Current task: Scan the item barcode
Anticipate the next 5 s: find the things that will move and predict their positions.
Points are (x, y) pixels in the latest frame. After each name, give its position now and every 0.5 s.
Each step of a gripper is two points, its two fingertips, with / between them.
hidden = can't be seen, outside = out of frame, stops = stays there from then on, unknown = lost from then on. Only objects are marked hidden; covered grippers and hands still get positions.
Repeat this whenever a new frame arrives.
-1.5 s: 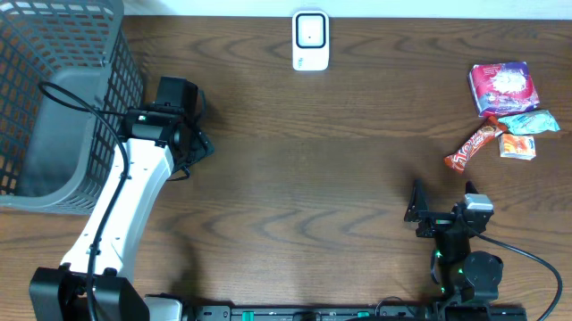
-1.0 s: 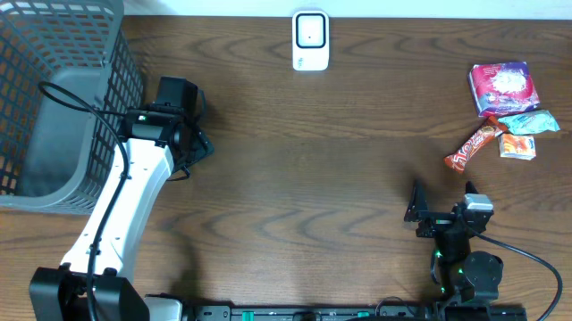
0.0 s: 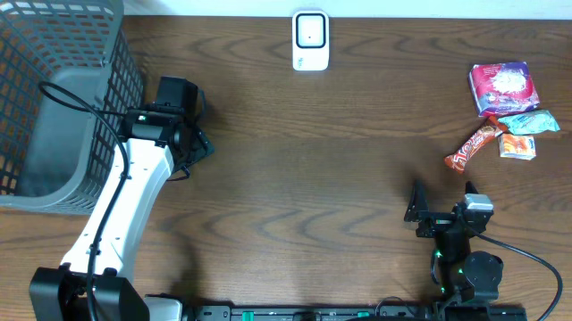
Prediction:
robot's left gripper: (152, 170)/(193, 149) (152, 170)/(193, 149) (144, 179)/(188, 158) (157, 176)/(207, 181) (161, 161)/(212, 173) (158, 166)/(208, 177) (162, 166)/(212, 179) (164, 176)/(211, 184) (169, 178)/(215, 187) (161, 180)/(207, 184) (158, 181)/(205, 184)

